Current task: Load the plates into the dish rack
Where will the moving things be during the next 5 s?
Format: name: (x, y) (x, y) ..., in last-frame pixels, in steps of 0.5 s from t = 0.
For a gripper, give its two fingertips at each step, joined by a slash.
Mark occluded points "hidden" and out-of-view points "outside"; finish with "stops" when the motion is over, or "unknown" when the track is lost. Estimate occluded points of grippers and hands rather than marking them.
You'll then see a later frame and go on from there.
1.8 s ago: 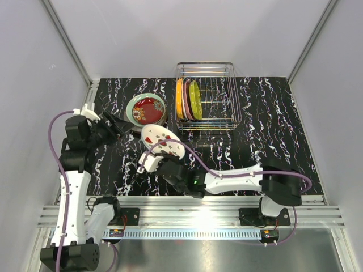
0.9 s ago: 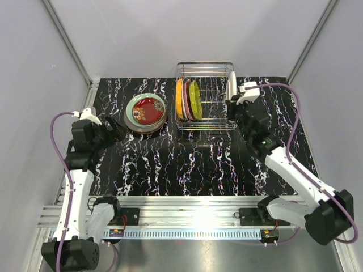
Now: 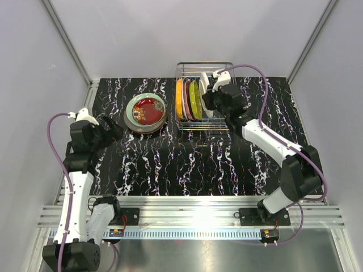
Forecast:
robot's left gripper: (105, 137)/(122, 128) (104, 137)/(122, 128) (105, 137)/(122, 128) (105, 137)/(122, 128) (105, 137)/(123, 128) (110, 138)/(126, 130) (118, 131)/(130, 123) (124, 109)/(132, 104) (128, 114)/(136, 110) (131, 115)/(137, 111) (134, 116)/(139, 112)
robot's right gripper: (204, 96)/(205, 95) (201, 95)/(203, 94) (201, 100)/(203, 99) (198, 93)/(202, 92) (198, 88)/(204, 87) (211, 116)/(216, 114) (229, 127)/(233, 127) (231, 128)/(234, 128) stops

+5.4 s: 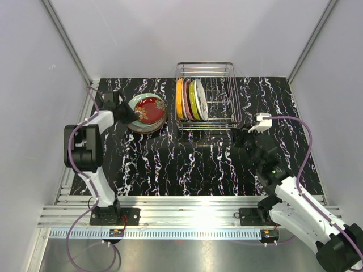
red floral plate: (150, 110) (148, 112) (148, 112) (148, 112) (149, 111) (147, 110) (146, 114) (147, 124) (149, 133) (151, 135) (161, 133)
robot's left gripper: (136, 119)/(138, 117) (134, 120)/(137, 118) (134, 121)/(137, 118) (136, 120)/(139, 116) (138, 119)/(138, 118) (135, 115)/(135, 115) (133, 119)/(133, 119) (133, 129)/(133, 128) (134, 139)/(135, 139) (136, 138)/(136, 138) (128, 130)/(137, 122)
robot's right gripper: (233, 128)/(234, 128) (233, 129)/(234, 129) (233, 129)/(234, 129) (235, 128)/(236, 128) (234, 129)/(235, 129) (231, 129)/(234, 128) (209, 135)/(216, 131) (161, 159)/(168, 146) (154, 151)/(157, 143) (156, 147)/(157, 145) (159, 147)/(160, 146)

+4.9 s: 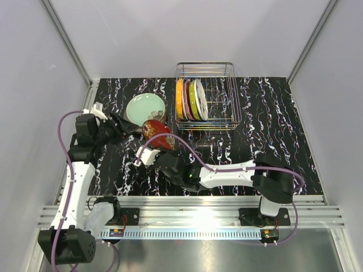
red floral plate: (159, 135) (176, 120) (194, 106) (212, 91) (210, 97) (209, 101) stops
robot's left gripper: (130, 133)/(138, 126) (105, 119)/(122, 111) (103, 125)/(121, 117) (106, 125)/(124, 118) (107, 125)/(125, 118) (107, 125)/(125, 118) (107, 125)/(125, 118) (107, 125)/(126, 118) (109, 129)/(126, 120) (127, 122)/(137, 113) (132, 119)/(138, 113)
robot's right gripper: (158, 147)/(159, 146) (183, 125)/(184, 124) (226, 94)/(226, 94) (210, 93)/(211, 93) (208, 99)/(208, 99) (207, 101)/(209, 101) (205, 100)/(211, 98) (210, 102)/(218, 99) (222, 118)/(228, 117) (233, 116)/(235, 116) (234, 116)/(236, 116)

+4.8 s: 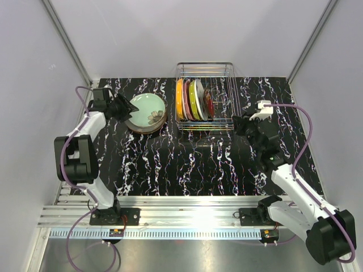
mint green flower plate: (146, 110) (146, 110) (146, 110) (146, 110) (144, 111) (142, 112) (143, 113) (144, 115) (146, 116) (146, 117) (148, 121)
robot's left gripper: (132, 115)/(137, 109) (129, 121)/(135, 116) (129, 124)/(134, 119) (131, 122)/(133, 120) (129, 121)/(130, 120) (127, 114)/(127, 113) (127, 116)/(127, 115) (129, 118)/(129, 118) (129, 117)/(130, 116) (126, 116)/(132, 110) (107, 109)/(121, 98)
robot's right gripper: (234, 116)/(236, 116) (234, 116)/(236, 116) (235, 116)/(236, 116) (235, 116)/(236, 116) (232, 116)/(233, 116) (196, 131)/(200, 128) (160, 140)/(165, 131) (145, 136)/(150, 126) (146, 128)/(147, 125) (146, 127)/(147, 125) (147, 132)/(148, 130)

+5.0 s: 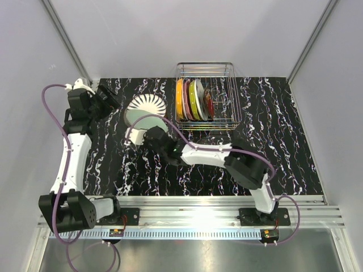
mint green flower plate: (147, 122) (162, 101) (188, 97) (216, 97) (217, 96) (218, 95) (216, 94) (215, 95) (214, 99) stops
robot's left gripper: (107, 109)/(121, 98) (98, 109)/(115, 98) (98, 106)/(118, 98) (97, 106)/(117, 97) (98, 106)/(118, 97) (98, 106)/(118, 97) (98, 106)/(118, 98) (98, 106)/(118, 98) (99, 107)/(119, 98) (100, 107)/(120, 99) (102, 108)/(121, 100)
robot's right gripper: (147, 132)/(148, 130) (164, 115)/(165, 113) (219, 105)/(221, 104) (219, 105)/(220, 105) (214, 100)/(216, 100) (215, 98)/(217, 98) (213, 91)/(215, 91) (211, 96)/(212, 96) (211, 101)/(213, 101) (210, 99)/(213, 98) (211, 92)/(216, 91)

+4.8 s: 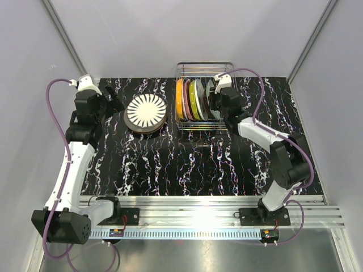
robot's left gripper: (101, 107)/(120, 99) (106, 110)/(124, 102) (121, 117)/(132, 109) (129, 124)/(135, 119) (131, 124)/(136, 121) (133, 123)/(133, 123) (131, 123)/(131, 123) (128, 119)/(130, 118) (125, 118)/(126, 117) stops
robot's right gripper: (209, 97)/(214, 96) (218, 91)/(224, 90) (225, 105)/(228, 104) (226, 105)/(228, 104) (227, 105)/(228, 104) (225, 105)/(226, 105) (182, 122)/(186, 118) (148, 143)/(150, 134) (147, 144)/(147, 135) (150, 139)/(150, 133) (153, 141)/(153, 140)

